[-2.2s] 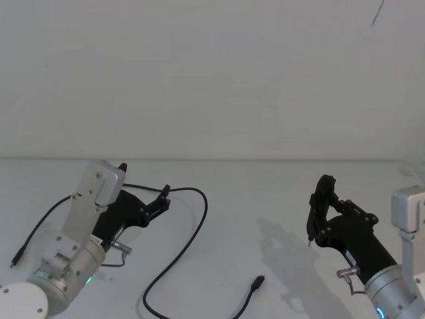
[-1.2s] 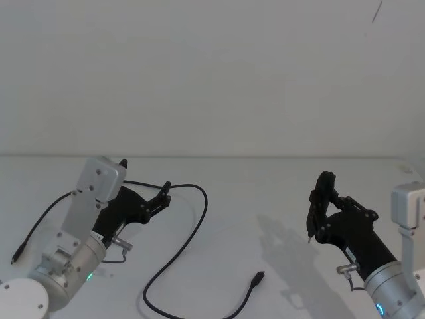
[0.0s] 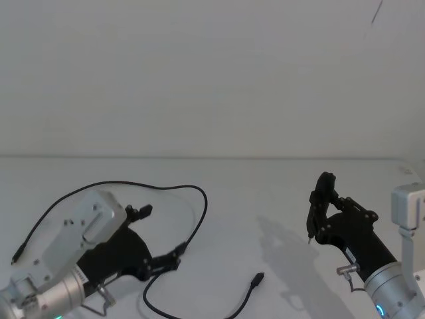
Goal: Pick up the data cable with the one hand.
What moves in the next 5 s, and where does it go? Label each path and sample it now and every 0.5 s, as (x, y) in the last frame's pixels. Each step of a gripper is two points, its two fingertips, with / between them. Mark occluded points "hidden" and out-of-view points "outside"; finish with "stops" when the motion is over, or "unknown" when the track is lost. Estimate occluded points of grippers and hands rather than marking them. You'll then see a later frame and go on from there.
black data cable: (143, 245) (143, 245) (143, 245) (143, 245) (143, 245) (143, 245) (143, 245) (141, 243) (138, 241) (135, 234) (131, 221)
black electric screwdriver: (319, 207) (319, 207) (319, 207) (319, 207) (319, 207) (319, 207) (319, 207) (320, 204) (321, 201) (319, 185) (313, 152)
left gripper: (151, 208)/(185, 244) (165, 249)/(191, 301) (183, 276)/(203, 318) (191, 280)/(211, 318) (199, 285)/(218, 318) (206, 290)/(223, 318) (212, 295)/(226, 318) (213, 299)/(224, 316) (214, 301)/(220, 313) (212, 290)/(215, 297) (207, 258)/(210, 265)
right gripper: (314, 195)/(327, 187) (314, 197)/(327, 190) (314, 197)/(327, 190) (314, 197)/(327, 190) (314, 197)/(327, 190) (314, 197)/(327, 190) (314, 197)/(327, 190) (315, 195)/(328, 187) (316, 191)/(329, 184) (314, 176)/(328, 169) (310, 142)/(323, 135)

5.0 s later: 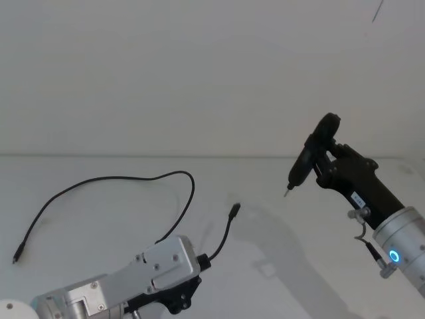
black electric screwdriver: (313, 152) (302, 138) (290, 125) (279, 112) (265, 131) (251, 149) (236, 167) (235, 169) (237, 162) (241, 150) (243, 151)
left gripper: (207, 258)/(210, 265) (205, 254)/(209, 261) (204, 251)/(207, 257) (203, 247)/(206, 254) (203, 249)/(206, 255) stops
right gripper: (310, 142)/(323, 135) (300, 132)/(312, 123) (289, 123)/(301, 112) (279, 113)/(290, 100) (265, 132)/(275, 119) (251, 152)/(260, 137) (236, 171)/(244, 156) (235, 173)/(243, 158) (237, 166)/(245, 151) (241, 155)/(250, 140) (243, 155)/(251, 140)

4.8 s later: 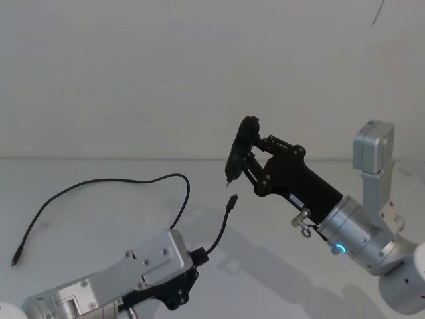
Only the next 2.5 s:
black electric screwdriver: (242, 150) (244, 153) (250, 154) stops
right gripper: (242, 154)/(251, 139) (244, 157)/(252, 142) (250, 159)/(257, 144) (251, 158)/(258, 144) stops

